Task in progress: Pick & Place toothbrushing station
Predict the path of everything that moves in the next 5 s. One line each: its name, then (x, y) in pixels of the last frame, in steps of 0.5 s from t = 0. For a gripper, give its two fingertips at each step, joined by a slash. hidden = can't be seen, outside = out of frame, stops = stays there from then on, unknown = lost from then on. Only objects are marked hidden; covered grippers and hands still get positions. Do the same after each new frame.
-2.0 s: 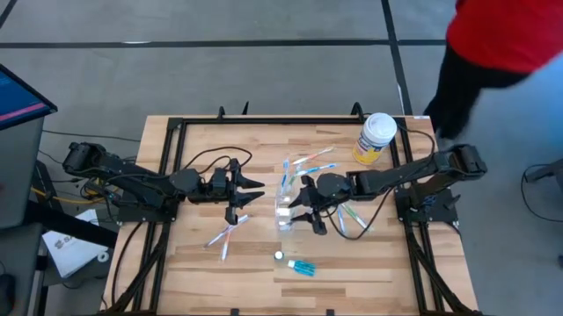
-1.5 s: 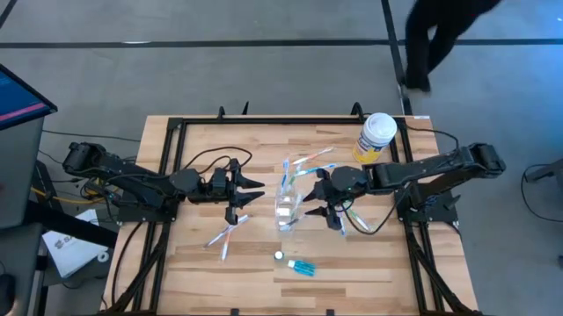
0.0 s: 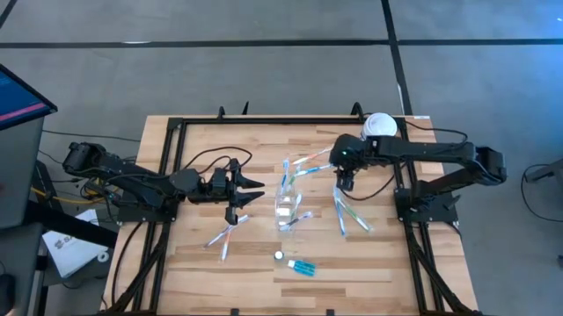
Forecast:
robot's right gripper: (334, 171)/(336, 161) (338, 168)/(340, 159) (338, 162)/(340, 155) (332, 164)/(334, 157) (327, 168)/(327, 160) (327, 173)/(328, 166) (326, 172)/(326, 167) (326, 170)/(326, 169) (327, 170)/(327, 170) (326, 167)/(326, 167) (323, 162)/(323, 162)

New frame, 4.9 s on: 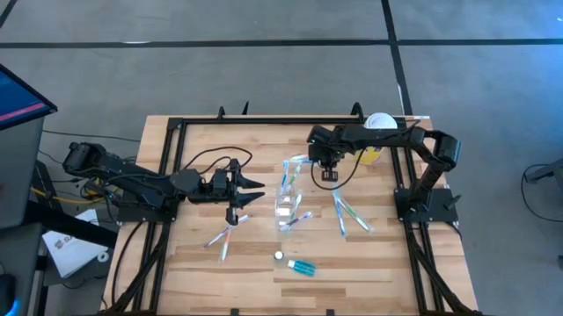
blue wrapped toothbrush: (311, 162) (311, 152) (309, 140) (308, 154) (307, 169) (303, 180) (299, 186) (296, 193) (291, 197) stops
robot's left gripper: (265, 186)/(265, 193) (265, 186)/(265, 193) (265, 187)/(265, 193) (265, 187)/(265, 193) (266, 174)/(266, 179) (274, 171)/(273, 174) (290, 176)/(290, 177) (294, 184)/(294, 185) (294, 192)/(293, 193) stops
robot's right gripper: (323, 163)/(323, 163) (324, 152)/(324, 152) (325, 140)/(325, 140) (324, 145)/(324, 145) (322, 164)/(322, 164) (320, 170)/(320, 170) (314, 178)/(314, 178) (309, 183)/(309, 183) (304, 185)/(304, 185) stops

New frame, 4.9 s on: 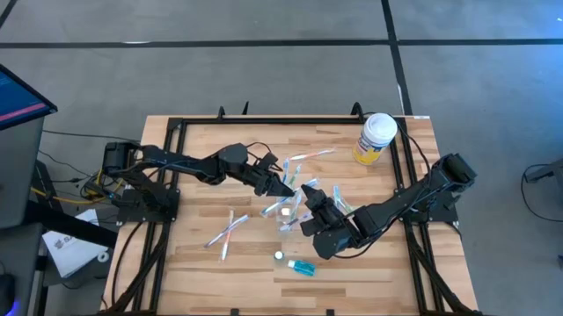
blue wrapped toothbrush: (289, 197) (289, 197) (290, 194) (291, 194) (293, 189) (296, 194) (291, 201) (290, 207) (292, 210) (295, 212) (294, 216)
robot's left gripper: (294, 194)/(294, 195) (294, 194)/(294, 195) (295, 193)/(294, 193) (295, 192)/(295, 192) (297, 186)/(297, 187) (300, 192)/(300, 193) (295, 201)/(296, 203) (290, 202)/(290, 203) (295, 208)/(296, 209) (296, 211)/(296, 213) (295, 214)/(296, 216)
robot's right gripper: (302, 186)/(302, 186) (302, 187)/(302, 186) (304, 185)/(304, 184) (307, 187)/(307, 186) (320, 186)/(321, 184) (333, 184)/(333, 182) (337, 181)/(338, 178) (337, 176)/(339, 174) stops

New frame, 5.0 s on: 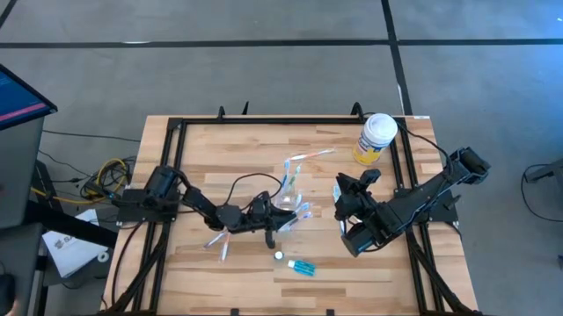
robot's left gripper: (295, 214)/(296, 216) (295, 215)/(295, 216) (295, 216)/(295, 217) (295, 214)/(295, 217) (295, 217)/(295, 217) (291, 217)/(291, 217) (291, 217)/(291, 219) (291, 216)/(291, 219) (291, 215)/(292, 222) (288, 213)/(289, 221) (284, 212)/(285, 220)
robot's right gripper: (337, 176)/(339, 174) (337, 176)/(339, 174) (337, 176)/(339, 174) (337, 176)/(339, 174) (337, 176)/(339, 174) (337, 176)/(339, 174) (337, 176)/(339, 174) (337, 176)/(339, 174) (337, 177)/(339, 175) (341, 180)/(342, 177) (349, 180)/(351, 178)

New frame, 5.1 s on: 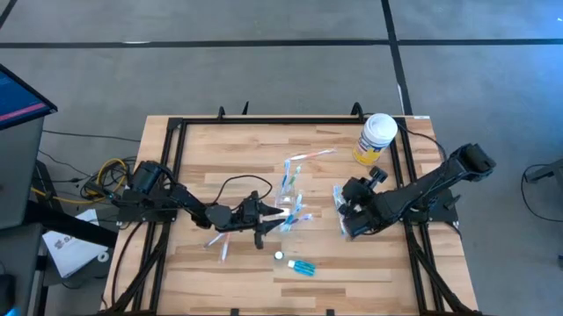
green wrapped toothbrush: (354, 214) (354, 214) (354, 214) (354, 214) (354, 214) (354, 214) (353, 214) (352, 211) (346, 202) (335, 193) (320, 187)
robot's right gripper: (350, 180)/(352, 177) (348, 192)/(349, 190) (340, 198)/(341, 195) (334, 197)/(337, 190) (333, 196)/(337, 189) (331, 194)/(333, 189) (333, 191)/(333, 191) (331, 190)/(331, 190) (322, 185)/(322, 185) (317, 179)/(317, 179) (308, 176)/(308, 176)

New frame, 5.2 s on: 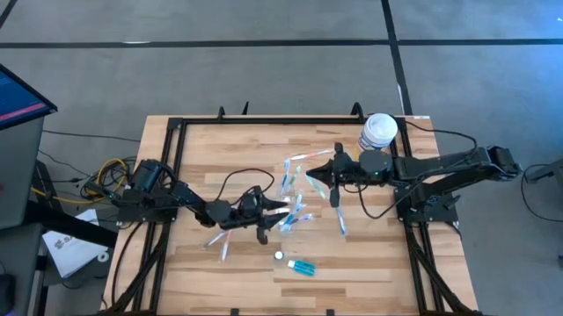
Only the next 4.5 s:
green wrapped toothbrush: (314, 185) (311, 185) (309, 185) (309, 185) (309, 184) (310, 183) (303, 183) (291, 186) (279, 193) (280, 195)
robot's left gripper: (287, 205)/(289, 213) (292, 188)/(294, 196) (301, 180)/(302, 189) (306, 177)/(308, 186) (310, 175)/(311, 180) (310, 179)/(311, 180) (310, 180)/(311, 180) (289, 178)/(289, 179) (278, 176)/(278, 177) (278, 171)/(279, 172)

